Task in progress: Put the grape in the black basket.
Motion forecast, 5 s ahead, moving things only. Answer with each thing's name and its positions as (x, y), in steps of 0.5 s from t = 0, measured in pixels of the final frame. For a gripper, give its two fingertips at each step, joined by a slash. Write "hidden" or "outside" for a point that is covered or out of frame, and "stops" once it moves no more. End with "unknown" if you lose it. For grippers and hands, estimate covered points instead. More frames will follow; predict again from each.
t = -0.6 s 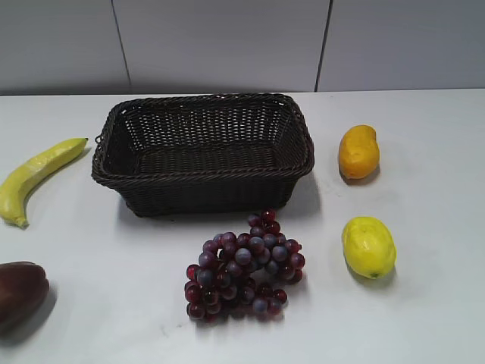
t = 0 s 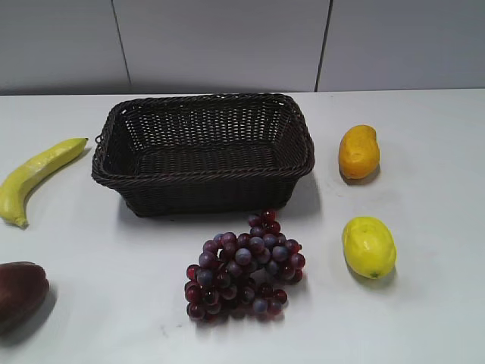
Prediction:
bunch of purple grapes: (243, 268) (243, 268) (243, 268) (243, 268) (243, 268) (232, 240) (216, 203) (201, 166) (179, 105) (159, 52) (170, 105)
robot's right gripper: outside outside outside (404, 190)/(450, 175) (286, 251)/(319, 214) (246, 275)/(270, 236) (253, 268)/(262, 252) (249, 215)/(259, 199) (219, 41)/(237, 27) (201, 52)/(218, 40) (201, 123)/(213, 112)

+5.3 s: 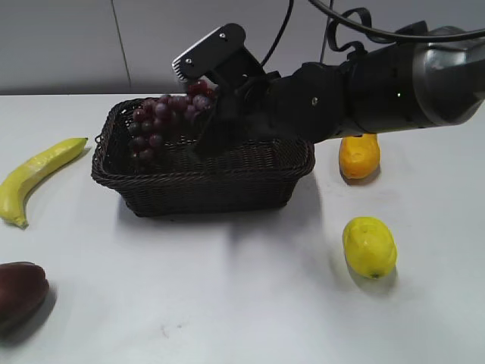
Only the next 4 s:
bunch of purple grapes: (171, 124) (175, 139) (179, 154) stops
robot's right gripper: (195, 130)/(219, 110) (189, 109)/(223, 81) (253, 201)/(288, 171) (364, 189)/(407, 154) (472, 289)/outside outside outside stops

